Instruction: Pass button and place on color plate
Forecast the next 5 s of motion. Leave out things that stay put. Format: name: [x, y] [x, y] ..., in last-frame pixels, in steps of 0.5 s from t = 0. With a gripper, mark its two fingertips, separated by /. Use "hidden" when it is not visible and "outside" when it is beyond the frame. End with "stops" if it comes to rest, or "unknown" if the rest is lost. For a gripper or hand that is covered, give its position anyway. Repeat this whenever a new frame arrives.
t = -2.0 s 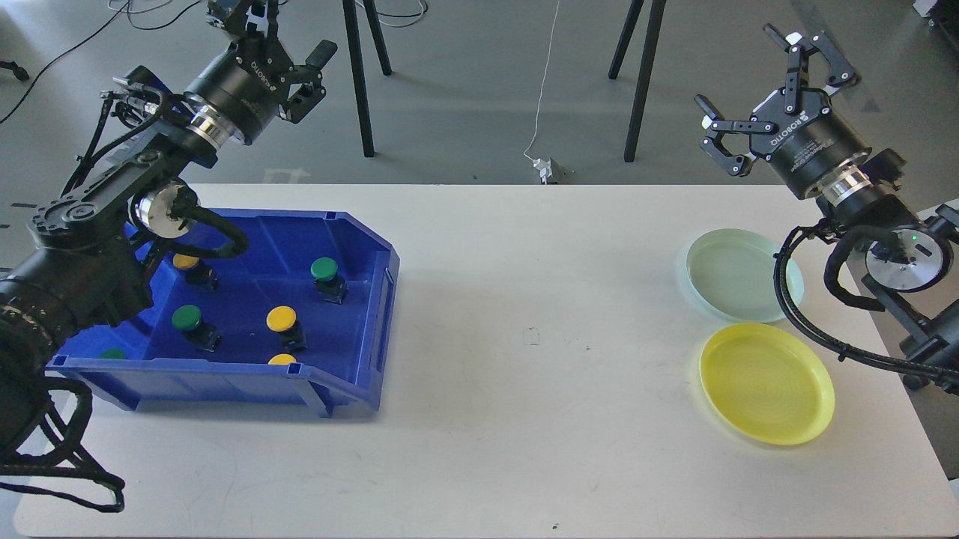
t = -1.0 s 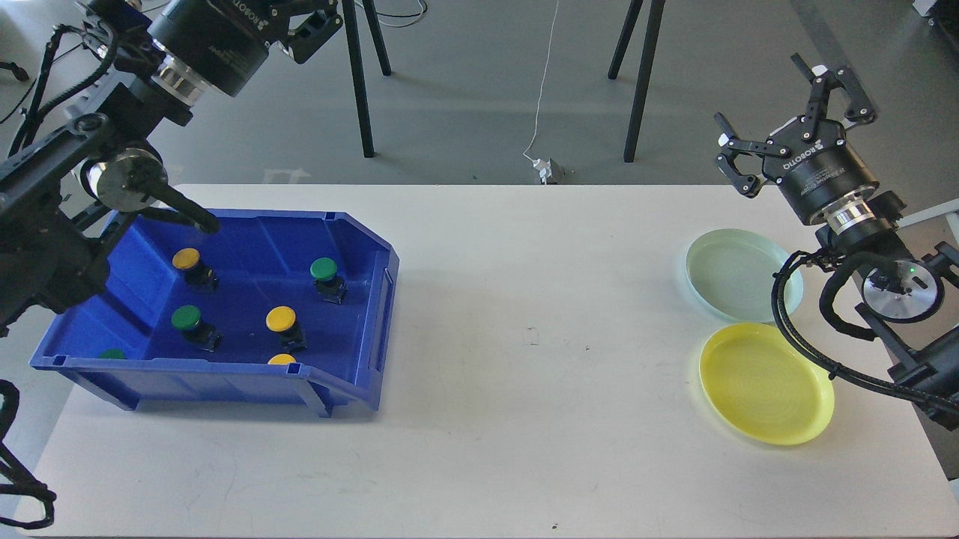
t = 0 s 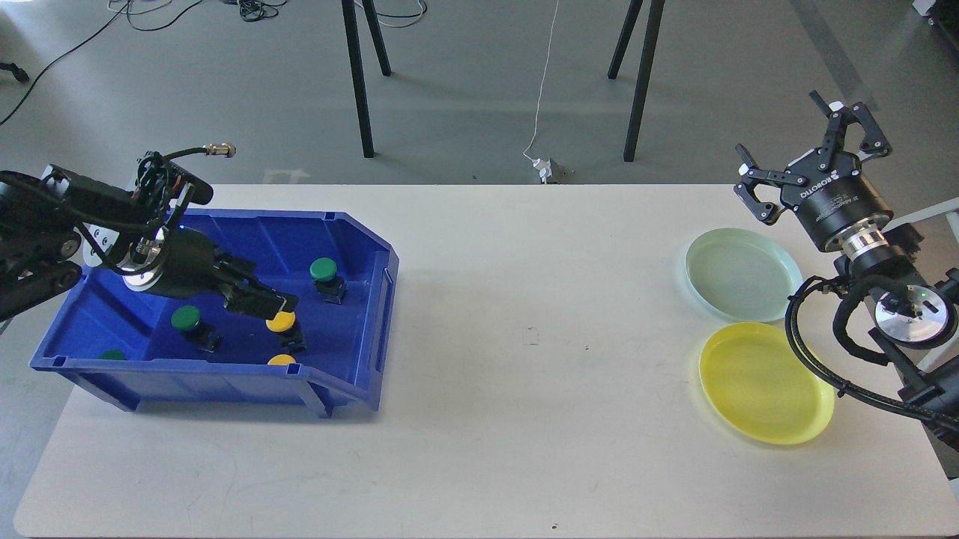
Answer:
yellow push button: [286, 328] [286, 328] [287, 328] [289, 328] [291, 318] [302, 263] [334, 189] [482, 151] [536, 141] stops
robot's left gripper: [283, 301]/[242, 271] [301, 319]/[260, 292] [300, 321]/[259, 296] [296, 330]/[258, 309] [283, 330]/[268, 322] [284, 308]/[283, 308] [312, 193]/[311, 192] [513, 153]/[512, 154] [515, 146]/[514, 147] stops
robot's right gripper: [811, 94]/[742, 143] [815, 105]/[747, 152] [813, 115]/[746, 162] [814, 122]/[747, 168] [817, 132]/[750, 176] [819, 134]/[752, 178] [908, 132]/[826, 163] [769, 153]/[717, 213] [607, 117]/[563, 182] [555, 107]/[518, 161] [534, 128]/[532, 131]

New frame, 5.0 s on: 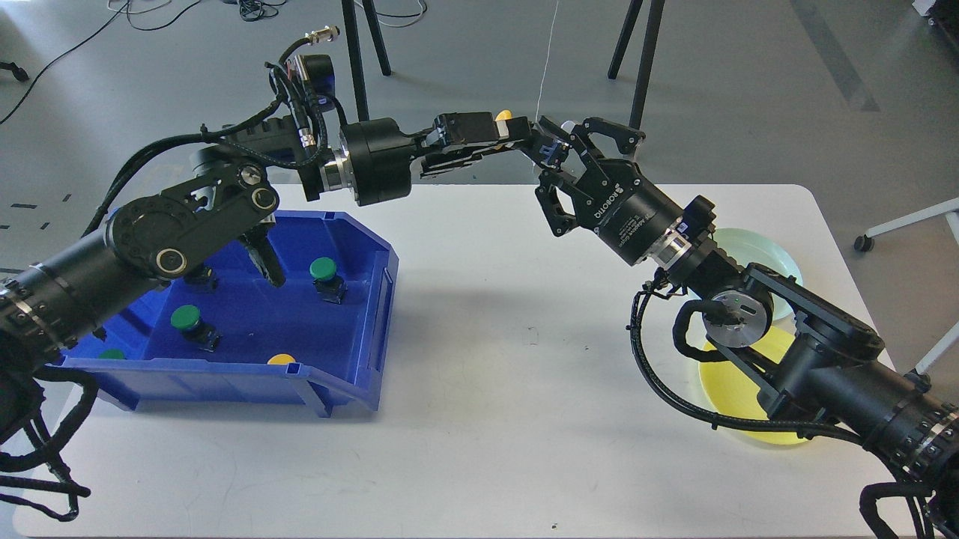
yellow push button: [533, 138] [554, 147] [667, 209] [809, 367] [769, 354] stops
robot's left gripper: [515, 144]/[513, 145] [505, 108]/[484, 141] [485, 82]/[470, 125] [483, 81]/[468, 124] [344, 72]/[322, 100] [223, 284]/[181, 254] [199, 321]/[154, 294] [199, 329]/[154, 306] [189, 339]/[170, 329] [203, 338]/[164, 319] [216, 331]/[182, 316]
robot's right gripper: [534, 128]/[533, 130] [537, 133]/[537, 134] [730, 215]/[729, 215] [835, 359]/[817, 381] [834, 338]/[789, 384] [883, 82]/[810, 140] [871, 65]/[801, 126] [874, 76]/[804, 135] [875, 81]/[805, 140] [877, 84]/[807, 143] [876, 89]/[807, 147]

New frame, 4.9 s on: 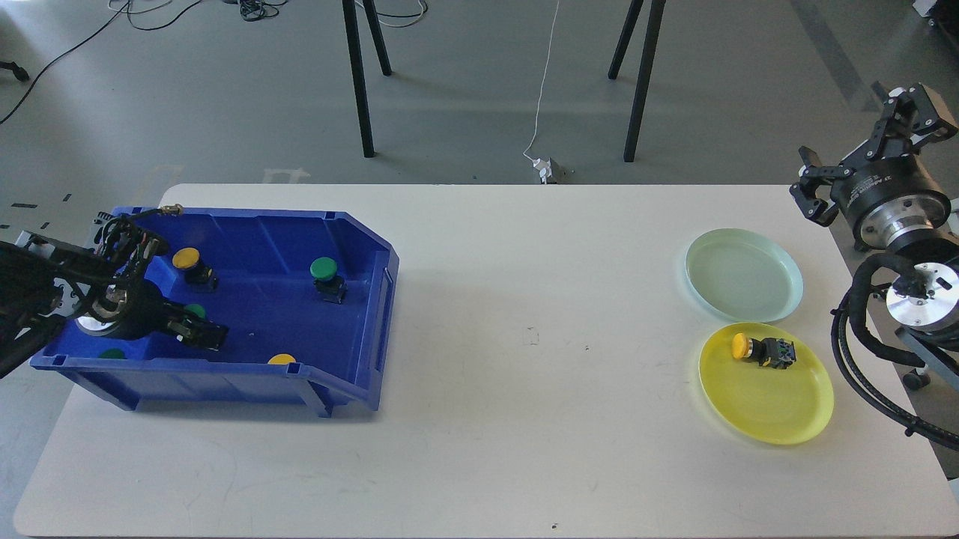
green push button: [204, 328] [209, 327] [231, 230] [444, 125] [517, 170] [514, 157] [504, 141] [501, 135] [498, 134] stops
robot's left gripper: [215, 333]/[177, 316] [201, 325]/[196, 323] [214, 236]/[209, 233] [438, 121]/[435, 123] [503, 169]/[500, 172] [499, 160]/[497, 163] [487, 133]/[485, 136] stops
robot's right gripper: [876, 87]/[807, 146] [875, 92]/[807, 149] [874, 96]/[807, 154] [741, 149]/[701, 211] [621, 151]/[569, 215] [592, 119]/[538, 186] [562, 108]/[522, 177] [540, 88]/[504, 153] [521, 109]/[495, 162] [523, 104]/[498, 154] [513, 112]/[503, 133]

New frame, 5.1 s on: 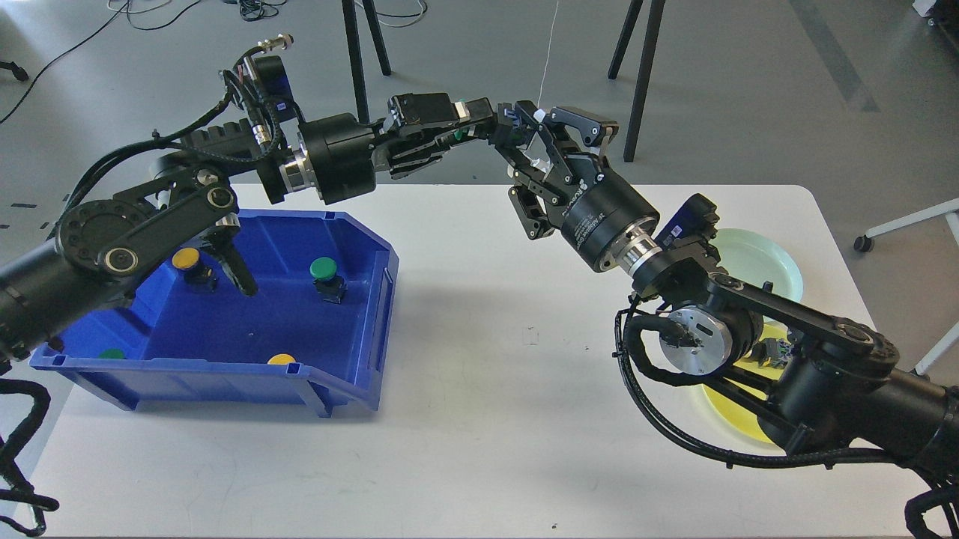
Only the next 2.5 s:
green push button: [494, 126] [496, 125] [561, 134] [723, 198] [754, 258] hidden
robot's left gripper: [482, 128]/[479, 134] [480, 114]/[465, 147] [458, 88]/[448, 132] [459, 89]/[449, 134] [458, 89]/[449, 134] [420, 40]/[426, 100]
robot's right gripper: [509, 117]/[503, 128] [506, 121]/[506, 122] [583, 124]/[583, 125] [749, 213]/[748, 213] [784, 266]/[743, 278] [755, 208]/[698, 239]

